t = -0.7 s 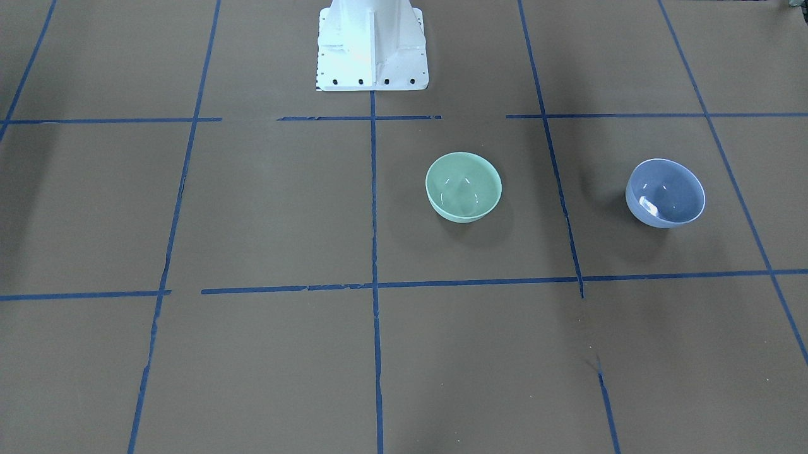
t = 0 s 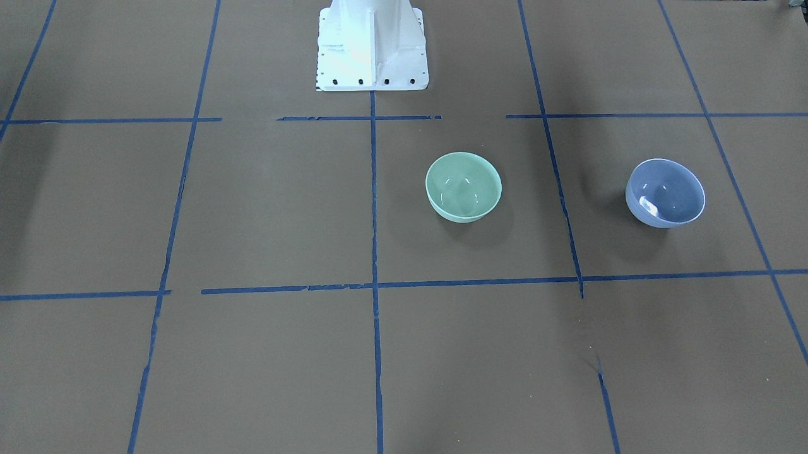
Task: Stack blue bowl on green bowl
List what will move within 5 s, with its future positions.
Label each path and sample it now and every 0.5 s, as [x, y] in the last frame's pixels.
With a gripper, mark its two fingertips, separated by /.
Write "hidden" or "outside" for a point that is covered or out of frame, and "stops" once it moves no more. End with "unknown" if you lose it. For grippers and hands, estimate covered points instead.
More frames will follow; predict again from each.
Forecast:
blue bowl: [665, 193] [665, 193] [665, 193] [664, 193] [662, 194] [655, 193] [582, 175] [517, 160] [492, 167] [468, 173] [462, 178]
robot gripper: outside outside [710, 184]/[751, 185] [704, 187]/[737, 187] [694, 191]/[710, 190] [686, 190]/[694, 189] [614, 169]/[622, 167] [549, 152]/[557, 150] [524, 157]/[531, 154] [499, 161]/[505, 159] [488, 163]/[501, 158]

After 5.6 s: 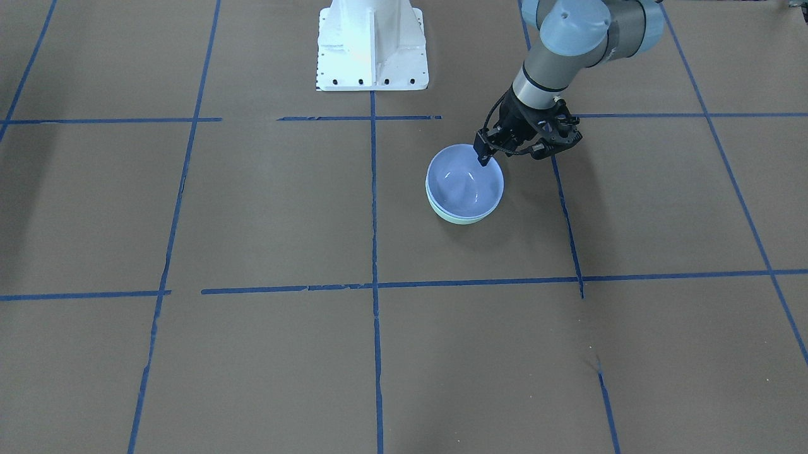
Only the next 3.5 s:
robot gripper: [482, 164]/[509, 155] [584, 157]/[608, 151] [686, 150]/[707, 147] [788, 143]/[807, 143] outside outside outside outside

